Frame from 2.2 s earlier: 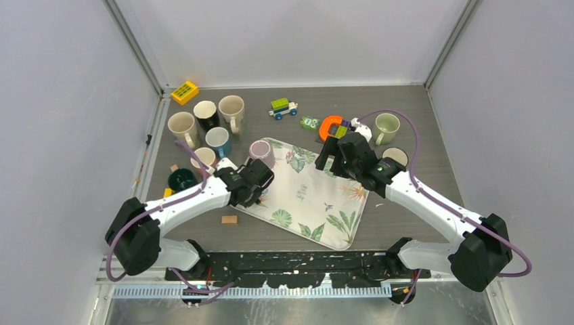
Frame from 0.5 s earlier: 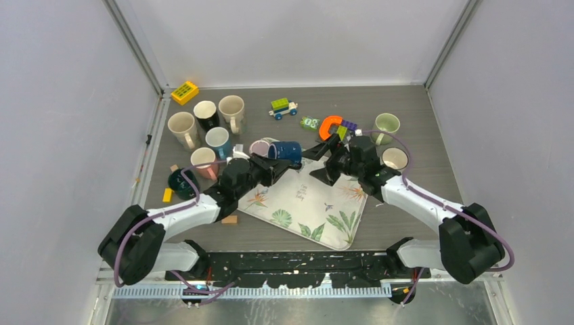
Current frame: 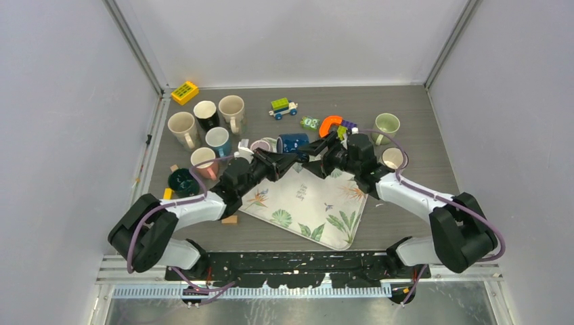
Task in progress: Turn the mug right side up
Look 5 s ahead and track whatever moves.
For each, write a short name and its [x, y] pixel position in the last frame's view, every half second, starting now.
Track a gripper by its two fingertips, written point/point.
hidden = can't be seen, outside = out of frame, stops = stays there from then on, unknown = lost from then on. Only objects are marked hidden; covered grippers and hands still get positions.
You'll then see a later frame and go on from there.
dark blue mug: [292, 145] [289, 140] [289, 138] [298, 143] [321, 143] [346, 130] [357, 107] [356, 100] stops
robot's left gripper: [296, 156]/[296, 154] [293, 153]/[293, 151] [291, 152]/[291, 150] [294, 161]/[294, 149] [288, 168]/[297, 152] [284, 172]/[300, 161] [281, 180]/[298, 171] [278, 181]/[295, 174] [276, 184]/[293, 176] stops
robot's right gripper: [298, 149]/[302, 164] [296, 147]/[297, 154] [295, 148]/[295, 152] [303, 153]/[304, 156] [323, 149]/[326, 152] [359, 145]/[363, 147] [360, 113]/[364, 114] [354, 103]/[358, 104] stops

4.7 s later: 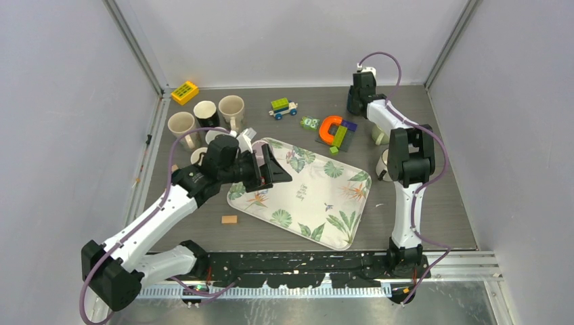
robot's left gripper: [273, 185]/[291, 177] [271, 185]/[289, 177] [270, 185]/[288, 178] [270, 185]/[288, 178] [271, 185]/[289, 177] [267, 177]/[287, 168] [239, 161]/[266, 157] [249, 157]/[273, 156] [256, 163]/[279, 162] [260, 171]/[277, 171] [260, 161]/[271, 162]
robot's right gripper: [357, 106]/[361, 106] [354, 105]/[363, 106] [349, 104]/[368, 106] [347, 103]/[371, 106] [352, 89]/[376, 95] [331, 99]/[356, 106] [323, 140]/[348, 147] [323, 142]/[347, 150] [324, 141]/[348, 149] [327, 147]/[351, 155] [327, 149]/[351, 158]

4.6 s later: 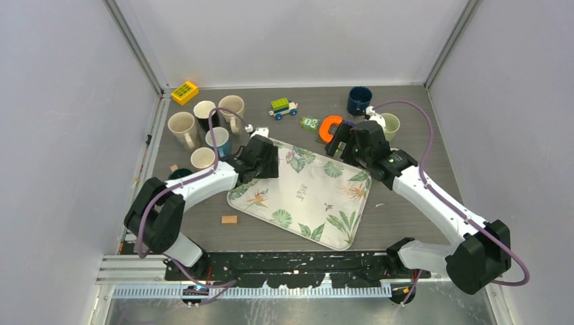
mauve mug: hidden hidden [269, 154] [271, 154] [279, 144] [292, 132] [303, 124] [305, 121] [307, 120] [312, 122] [314, 120]
robot's left gripper: [260, 170]/[276, 170] [259, 163]/[270, 163] [261, 162]/[269, 163] [264, 161]/[266, 161] [271, 158]/[274, 158] [289, 142]/[291, 141] [300, 138]/[301, 137] [302, 137]/[303, 135] [303, 139]/[304, 134] [303, 147]/[310, 130] [280, 151]/[296, 139]
robot's right gripper: [327, 147]/[351, 156] [327, 149]/[351, 158] [328, 152]/[351, 161] [328, 152]/[351, 162] [318, 154]/[336, 166] [307, 145]/[316, 159] [306, 136]/[307, 149] [306, 132]/[305, 138] [307, 134]/[306, 137] [311, 141]/[312, 144] [320, 132]/[323, 134]

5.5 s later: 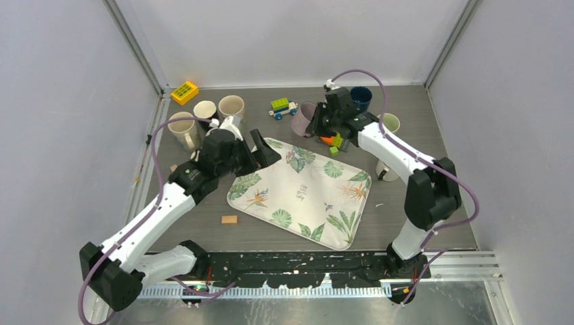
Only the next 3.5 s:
mauve mug: [305, 119] [299, 122] [294, 124] stops
robot's left gripper: [259, 164]/[280, 156] [247, 169]/[269, 162] [246, 171]/[268, 164] [245, 172]/[268, 165] [244, 172]/[267, 167] [240, 165]/[265, 162] [237, 163]/[263, 161] [235, 163]/[262, 161]
robot's right gripper: [308, 131]/[312, 131] [299, 135]/[303, 135] [297, 132]/[300, 131] [290, 135]/[304, 132] [288, 128]/[312, 125] [307, 125]/[333, 127] [320, 133]/[344, 137] [319, 132]/[343, 137]

